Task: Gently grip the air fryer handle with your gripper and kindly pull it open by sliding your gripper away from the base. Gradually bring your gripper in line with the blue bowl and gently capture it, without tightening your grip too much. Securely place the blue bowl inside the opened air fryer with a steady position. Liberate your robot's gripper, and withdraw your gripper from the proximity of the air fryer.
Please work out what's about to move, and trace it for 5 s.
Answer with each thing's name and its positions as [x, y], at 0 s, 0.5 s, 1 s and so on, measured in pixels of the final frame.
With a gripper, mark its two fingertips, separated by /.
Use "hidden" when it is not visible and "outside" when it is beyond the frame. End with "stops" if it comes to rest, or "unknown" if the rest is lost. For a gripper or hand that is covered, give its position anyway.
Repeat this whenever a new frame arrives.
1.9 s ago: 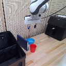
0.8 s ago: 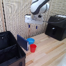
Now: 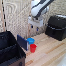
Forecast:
gripper: [37, 30]/[33, 28] [38, 31]/[34, 29] [40, 31]/[36, 29] [43, 30]/[38, 29] [46, 31]/[41, 29] [50, 31]/[46, 30] [54, 32]/[50, 30] [56, 32]/[52, 30] [56, 33]/[51, 31] [54, 33]/[52, 32] [54, 33]/[52, 32]

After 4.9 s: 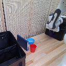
black air fryer basket: [57, 31] [56, 31] [54, 32] [53, 33] [51, 34] [50, 35] [49, 35] stops
gripper: [54, 33]/[52, 32] [53, 33]/[51, 32] [50, 34]/[48, 33] [48, 35]/[46, 34] [46, 35]/[44, 35] [45, 37]/[43, 36] [45, 38]/[41, 36] [45, 33]/[40, 31] [43, 30]/[37, 29] [39, 32]/[33, 32] [38, 36]/[32, 35]

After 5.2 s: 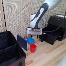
blue bowl: [31, 41] [31, 41] [30, 41] [30, 42] [29, 42] [29, 39] [30, 34] [31, 28] [33, 22] [38, 18] [43, 20]
gripper: [38, 37]/[32, 37] [39, 42]/[34, 42] [38, 43]/[32, 43] [36, 43]/[32, 44] [33, 43]/[33, 43] [33, 41]/[33, 41] [34, 35]/[34, 35] [34, 30]/[34, 30] [35, 23]/[35, 23] [41, 19]/[41, 19] [47, 21]/[47, 21]

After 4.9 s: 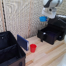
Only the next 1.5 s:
blue bowl: [43, 19] [44, 24] [45, 28] [46, 32]
gripper: [46, 21]/[46, 21] [48, 25]/[48, 25] [48, 29]/[48, 29] [50, 33]/[50, 33]

